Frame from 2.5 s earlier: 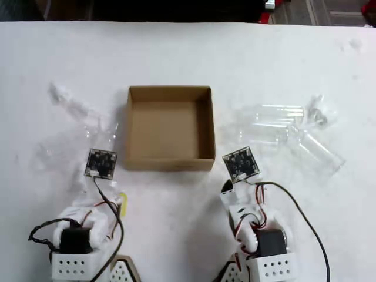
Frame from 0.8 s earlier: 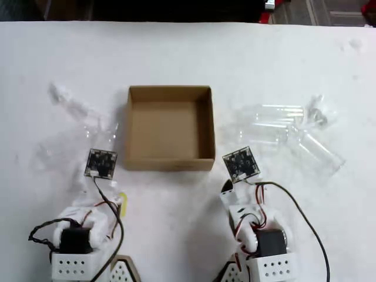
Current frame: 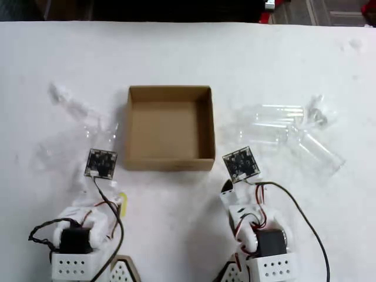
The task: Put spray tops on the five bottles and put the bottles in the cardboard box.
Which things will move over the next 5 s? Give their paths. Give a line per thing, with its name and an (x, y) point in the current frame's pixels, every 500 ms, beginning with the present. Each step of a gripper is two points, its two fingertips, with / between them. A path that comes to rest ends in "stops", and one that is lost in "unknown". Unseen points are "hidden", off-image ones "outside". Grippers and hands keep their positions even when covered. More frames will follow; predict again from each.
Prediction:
left gripper: (113, 193)/(119, 193) (113, 193)/(119, 193) (113, 193)/(119, 193) (113, 193)/(119, 193) (113, 193)/(119, 193) (113, 193)/(119, 193) (113, 193)/(119, 193) (115, 193)/(121, 194) (117, 193)/(123, 194) (117, 193)/(123, 194) (89, 162)/(95, 162)
right gripper: (229, 179)/(234, 179) (229, 179)/(234, 179) (229, 179)/(234, 179) (229, 179)/(234, 179) (229, 179)/(234, 179) (245, 149)/(250, 148) (249, 117)/(254, 116) (234, 111)/(239, 110) (227, 124)/(232, 123) (227, 137)/(231, 137) (227, 140)/(231, 139)

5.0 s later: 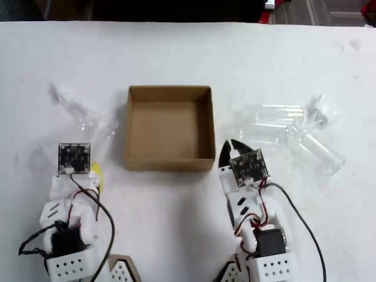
clear plastic bottle: (99, 148) (99, 152) (99, 152) (99, 153) (99, 153) (99, 153) (99, 153) (100, 154) stops
left gripper: (89, 162)/(95, 162) (86, 168)/(92, 168) (69, 155)/(85, 162) (57, 144)/(81, 155) (63, 138)/(89, 144) (69, 132)/(97, 133) (74, 128)/(103, 126) (75, 134)/(102, 133) (75, 140)/(102, 139) (76, 139)/(100, 138) (77, 142)/(99, 140)

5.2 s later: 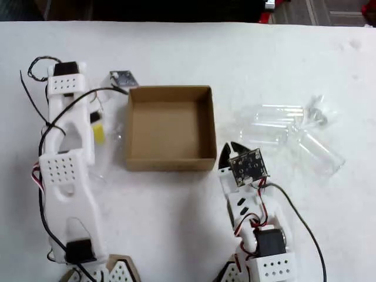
clear plastic bottle: (67, 144) (70, 141) hidden hidden hidden (133, 99) (136, 98) (140, 97) (141, 95) (141, 92) (141, 92)
left gripper: (78, 145)/(99, 143) (83, 136)/(98, 133) (99, 96)/(112, 99) (121, 99)/(135, 106) (125, 93)/(137, 97) (138, 68)/(148, 69) (139, 68)/(149, 70) (141, 69)/(149, 70) (142, 67)/(150, 68) (142, 62)/(150, 63) (142, 62)/(150, 62)

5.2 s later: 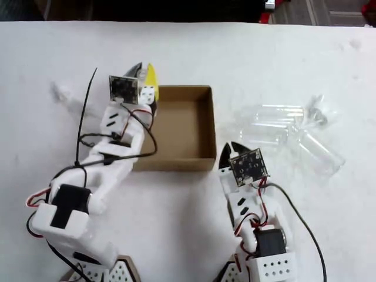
clear plastic bottle: (141, 92) (142, 97) (146, 103) stops
left gripper: (142, 62)/(150, 63) (142, 69)/(150, 70) (143, 69)/(173, 75) (136, 72)/(166, 75) (121, 76)/(154, 72) (118, 97)/(150, 93) (114, 118)/(145, 113) (110, 131)/(140, 126) (105, 130)/(134, 127) (95, 126)/(124, 125) (84, 121)/(114, 123)
right gripper: (227, 142)/(231, 142) (227, 142)/(231, 142) (227, 142)/(231, 142) (227, 142)/(231, 142) (227, 142)/(231, 142) (227, 142)/(231, 142) (227, 142)/(231, 142) (226, 143)/(233, 142) (224, 146)/(238, 142) (225, 147)/(243, 142) (229, 147)/(247, 142)

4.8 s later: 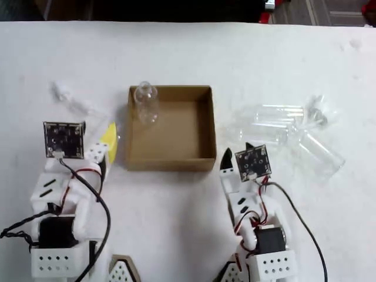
clear plastic bottle: (102, 155) (102, 155) (101, 155) (101, 156) (99, 156) (92, 159) (93, 159) (95, 161) stops
left gripper: (84, 121)/(114, 122) (83, 120)/(115, 125) (88, 122)/(117, 127) (93, 124)/(120, 128) (94, 127)/(119, 132) (83, 126)/(103, 128) (84, 127)/(103, 128) (85, 129)/(107, 131) (87, 131)/(109, 134) (88, 133)/(110, 135) (89, 132)/(107, 133)

